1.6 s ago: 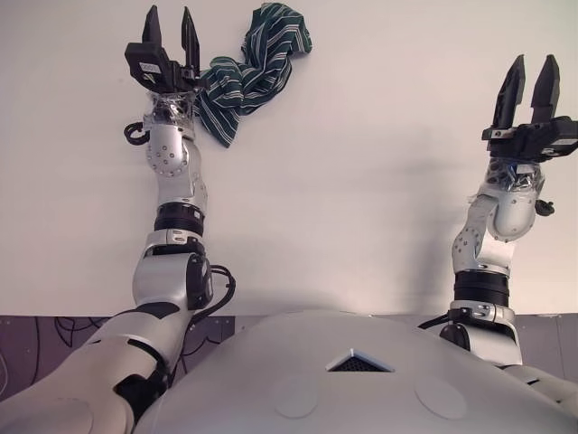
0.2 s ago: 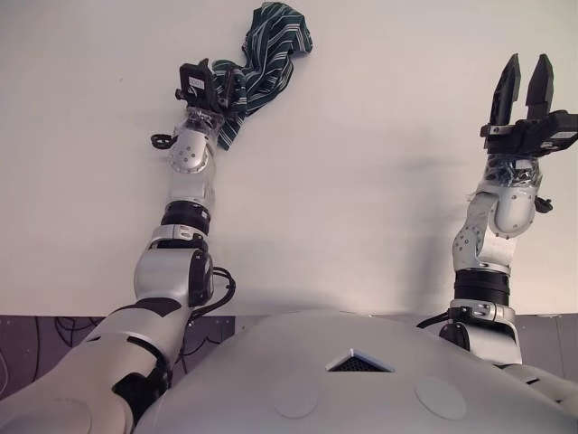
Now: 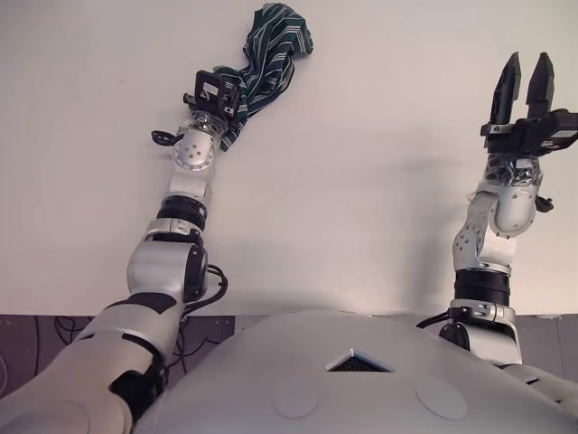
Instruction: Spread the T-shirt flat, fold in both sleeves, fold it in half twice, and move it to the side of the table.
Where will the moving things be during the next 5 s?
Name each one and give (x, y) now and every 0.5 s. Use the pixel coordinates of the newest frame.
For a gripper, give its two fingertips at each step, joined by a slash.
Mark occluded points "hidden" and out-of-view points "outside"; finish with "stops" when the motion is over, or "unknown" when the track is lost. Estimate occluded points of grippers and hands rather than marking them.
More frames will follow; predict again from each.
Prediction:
green striped T-shirt: (258, 71) (284, 117) (309, 163) (319, 181) (319, 180) (321, 173) (345, 143) (342, 162) (341, 167) (343, 165) (345, 163)
left gripper: (223, 75)/(233, 79) (250, 108)/(257, 114) (277, 141)/(280, 149) (287, 153)/(290, 162) (286, 149)/(290, 159) (280, 118)/(294, 141) (217, 22)/(251, 39) (273, 132)/(286, 157) (285, 164)/(290, 187) (277, 163)/(281, 179) (269, 162)/(273, 172)
right gripper: (517, 52)/(545, 52) (454, 85)/(475, 81) (392, 119)/(405, 110) (368, 140)/(379, 130) (371, 150)/(381, 140) (378, 141)/(383, 136) (410, 84)/(415, 76) (412, 141)/(416, 131) (414, 154)/(417, 144) (417, 148)/(420, 138) (421, 142)/(424, 132)

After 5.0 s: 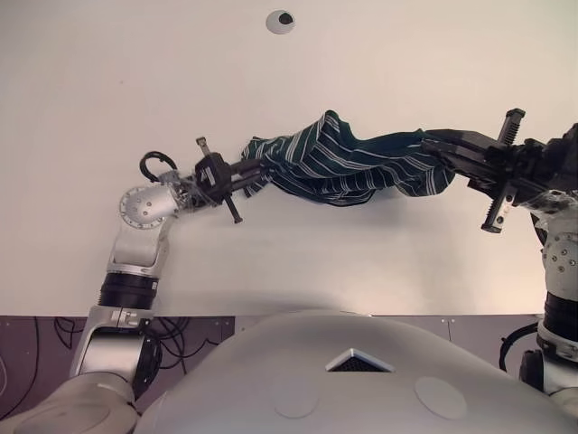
green striped T-shirt: (345, 163) (344, 102) (343, 41) (344, 8) (338, 75) (315, 201) (305, 210) (308, 208) (322, 198) (327, 191) (317, 188)
left gripper: (269, 162)/(273, 172) outside outside outside outside (223, 266)/(220, 276) (213, 267)/(204, 290) (214, 237)/(209, 263) (212, 235)/(208, 260) (208, 227)/(205, 252) (202, 210)/(200, 236)
right gripper: (421, 142)/(424, 132) outside outside outside outside (393, 292)/(395, 281) (403, 293)/(408, 265) (405, 227)/(415, 196) (432, 207)/(445, 179) (447, 188)/(463, 160) (444, 170)/(462, 141)

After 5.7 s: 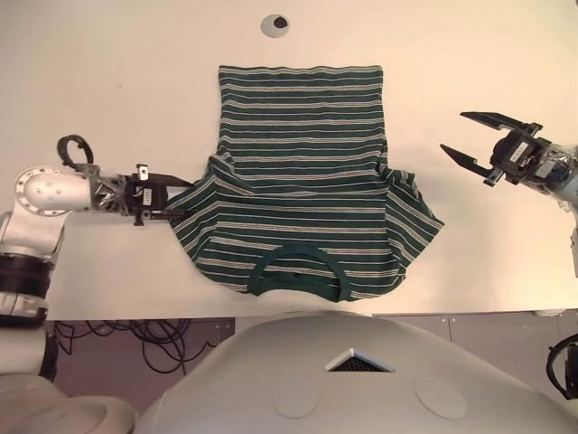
left gripper: (194, 185)/(194, 214) (183, 198)/(185, 224) (180, 212)/(185, 226) (191, 218)/(192, 223) (214, 208)/(215, 212) (239, 200)/(240, 205) (262, 190)/(264, 198) (257, 119)/(268, 139) (245, 92)/(259, 113) (243, 88)/(258, 108) (245, 85)/(260, 105)
right gripper: (440, 145)/(460, 114) (432, 153)/(452, 122) (430, 160)/(449, 130) (429, 162)/(449, 134) (429, 164)/(448, 136) (429, 167)/(447, 139) (431, 177)/(449, 155) (448, 205)/(462, 194) (440, 229)/(446, 223) (413, 228)/(418, 222) (383, 221)/(388, 215)

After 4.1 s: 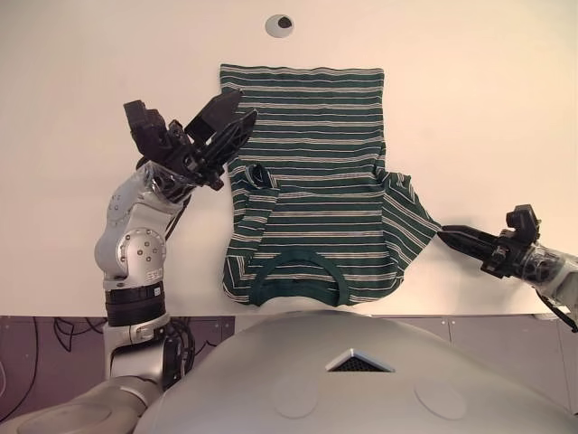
green striped T-shirt: (312, 185) (310, 185) (308, 184) (305, 184) (305, 184) (305, 184) (306, 184) (307, 187) (307, 192) (301, 166) (298, 152)
left gripper: (242, 89)/(256, 110) (244, 87)/(258, 107) (246, 85)/(260, 104) (247, 82)/(262, 101) (209, 185)/(213, 207) (199, 240)/(197, 263) (236, 261)/(234, 283) (251, 286)/(251, 294) (249, 282)/(249, 287) (240, 155)/(242, 160) (212, 86)/(220, 89)
right gripper: (437, 233)/(442, 228) (407, 227)/(412, 221) (377, 220)/(382, 214) (347, 213)/(352, 207) (389, 252)/(397, 229) (403, 270)/(412, 237) (380, 282)/(382, 251) (367, 292)/(367, 282) (376, 280)/(377, 274) (371, 157)/(374, 151) (370, 91)/(380, 87)

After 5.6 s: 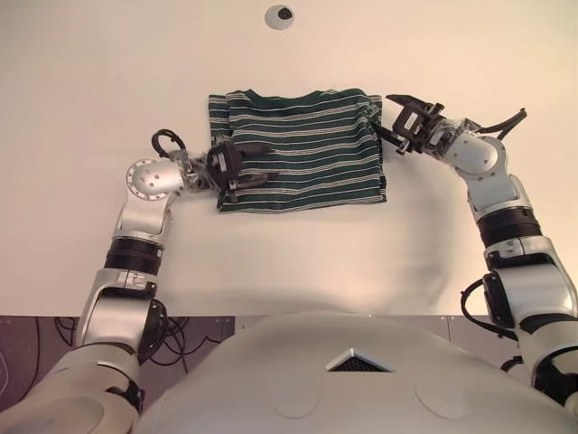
green striped T-shirt: (297, 150) (300, 155) (303, 157) (303, 157) (303, 177) (304, 209) (305, 241) (297, 226) (290, 210) (342, 187) (409, 161)
left gripper: (275, 147)/(280, 175) (269, 126)/(263, 144) (274, 58)/(279, 85) (256, 161)/(257, 188) (248, 220)/(246, 244) (245, 251)/(243, 269) (243, 281)/(239, 294) (226, 213)/(229, 222) (208, 146)/(218, 151) (218, 110)/(232, 117) (233, 82)/(252, 92)
right gripper: (370, 124)/(386, 97) (345, 211)/(350, 191) (377, 222)/(379, 190) (381, 224)/(383, 198) (385, 239)/(386, 218) (387, 263)/(387, 247) (390, 287)/(388, 277) (372, 227)/(376, 211) (355, 167)/(365, 145) (360, 134)/(377, 115) (370, 107)/(396, 93)

